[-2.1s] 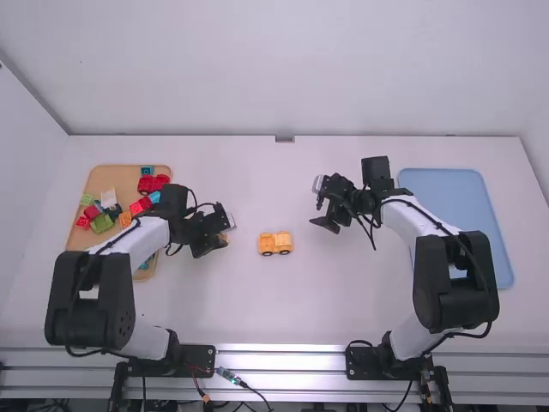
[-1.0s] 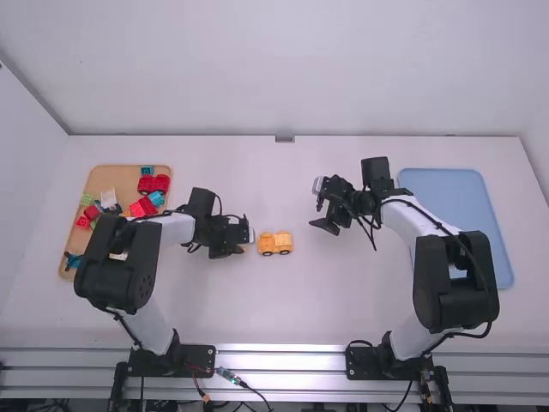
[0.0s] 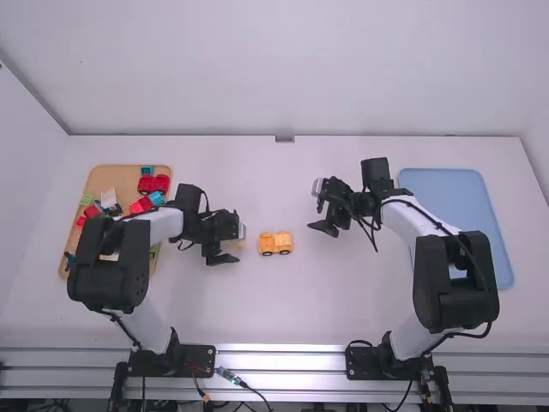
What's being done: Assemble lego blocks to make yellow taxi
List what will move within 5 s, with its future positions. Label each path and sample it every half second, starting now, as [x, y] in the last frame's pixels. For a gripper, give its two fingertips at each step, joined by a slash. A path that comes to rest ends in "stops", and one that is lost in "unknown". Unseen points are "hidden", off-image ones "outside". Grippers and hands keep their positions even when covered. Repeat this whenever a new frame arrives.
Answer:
robot's left gripper: [239, 229]/[239, 261] [242, 218]/[244, 251] [244, 224]/[248, 257] [246, 227]/[248, 256] [243, 231]/[245, 255] [241, 232]/[242, 249] [244, 235]/[244, 249] [245, 238]/[246, 249] [246, 239]/[246, 247] [246, 233]/[247, 241] [249, 229]/[250, 237]
robot's right gripper: [309, 224]/[316, 192] [299, 243]/[301, 209] [283, 253]/[283, 221] [278, 259]/[278, 228] stops

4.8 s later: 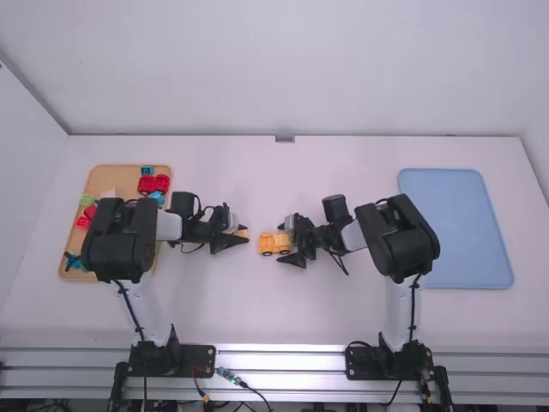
small yellow curved brick: [241, 235] [247, 234] [255, 234] [257, 237] [259, 240] [261, 242] stops
robot's left gripper: [247, 230]/[248, 238] [251, 226]/[253, 234] [261, 229]/[262, 237] [261, 234]/[262, 242] [267, 237]/[267, 245] [271, 238]/[270, 246] stops
robot's right gripper: [278, 259]/[278, 228] [276, 259]/[276, 231] [273, 259]/[272, 235] [273, 257]/[273, 233] [273, 253]/[273, 236] stops

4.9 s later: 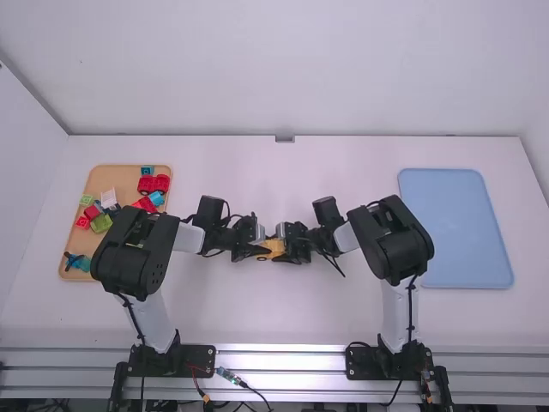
robot's left gripper: [271, 241]/[271, 249] [271, 238]/[271, 253] [268, 222]/[270, 245] [268, 240]/[268, 240] [269, 246]/[269, 246] [270, 246]/[270, 246] [267, 240]/[267, 240] [254, 187]/[260, 215] [217, 171]/[238, 195] [126, 189]/[158, 183] [112, 202]/[145, 192]
robot's right gripper: [273, 257]/[272, 239] [273, 257]/[272, 239] [273, 257]/[272, 239] [273, 257]/[272, 239] [273, 257]/[272, 239] [273, 257]/[273, 239] [274, 255]/[273, 238] [276, 259]/[276, 234] [286, 260]/[288, 230] [300, 245]/[309, 215] [300, 242]/[310, 212]

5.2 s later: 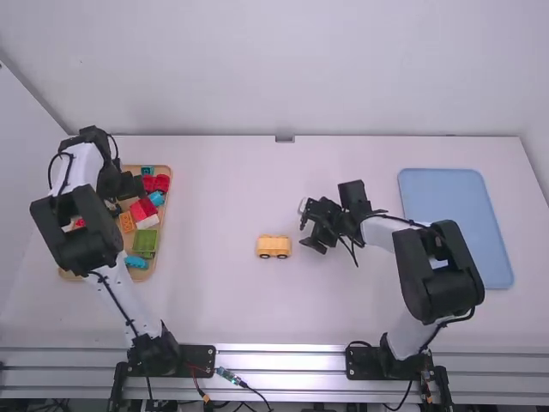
orange-yellow roof brick: [126, 221] [126, 221] [126, 221] [126, 221] hidden hidden hidden hidden [157, 173] [209, 181] [261, 196]
robot's left gripper: [108, 208]/[142, 198] [109, 226]/[141, 215] [110, 223]/[134, 213] [114, 229]/[134, 220] [118, 231]/[135, 224] [124, 229]/[137, 224] [126, 229]/[136, 225] [126, 229]/[135, 225] [126, 200]/[135, 196] [209, 186]/[217, 190] [267, 200]/[270, 208]
robot's right gripper: [301, 241]/[310, 211] [300, 238]/[310, 208] [301, 238]/[310, 208] [301, 238]/[311, 208] [301, 238]/[311, 208] [301, 238]/[311, 208] [301, 238]/[311, 208] [301, 236]/[311, 206] [298, 229]/[311, 200] [285, 217]/[291, 184] [282, 212]/[282, 181]

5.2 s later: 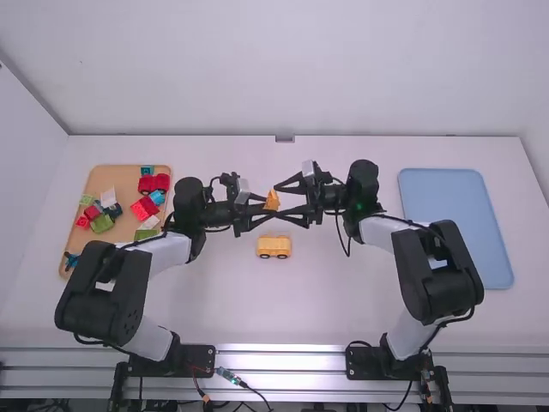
orange-yellow roof brick: [272, 202] [272, 202] [271, 203] [270, 206] [292, 207] [315, 209] [327, 227] [326, 247] stops
robot's left gripper: [273, 203]/[276, 212] [274, 202]/[276, 211] [275, 204]/[277, 213] [273, 193]/[279, 223] [259, 189]/[264, 220] [239, 183]/[245, 211] [235, 181]/[244, 209] [230, 183]/[241, 207] [229, 179]/[240, 205] [228, 173]/[240, 201] [237, 195]/[242, 228]
robot's right gripper: [277, 214]/[276, 188] [276, 210]/[274, 193] [274, 207]/[274, 196] [273, 208]/[272, 199] [286, 199]/[287, 191] [312, 196]/[316, 193] [324, 222]/[329, 215] [316, 245]/[317, 237] [318, 254]/[318, 239] [311, 246]/[313, 216] [316, 234]/[323, 200]

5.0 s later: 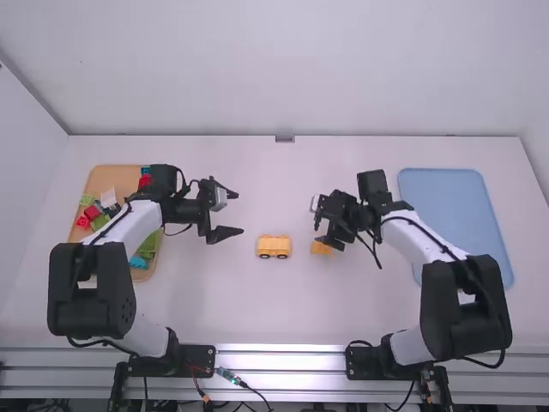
robot's left gripper: [237, 195]/[242, 228] [259, 207]/[258, 244] [263, 213]/[262, 249] [263, 216]/[262, 252] [262, 215]/[263, 251] [264, 215]/[263, 252] [264, 215]/[263, 252] [264, 216]/[263, 252] [263, 218]/[263, 254] [275, 229]/[272, 263] [280, 231]/[279, 256]
robot's right gripper: [316, 234]/[323, 200] [310, 260]/[314, 226] [314, 264]/[320, 232] [314, 254]/[317, 228] [316, 258]/[320, 233] [312, 259]/[315, 235] [313, 256]/[315, 238] [313, 252]/[314, 242] [313, 252]/[314, 243] [312, 246]/[312, 238] [310, 247]/[310, 238]

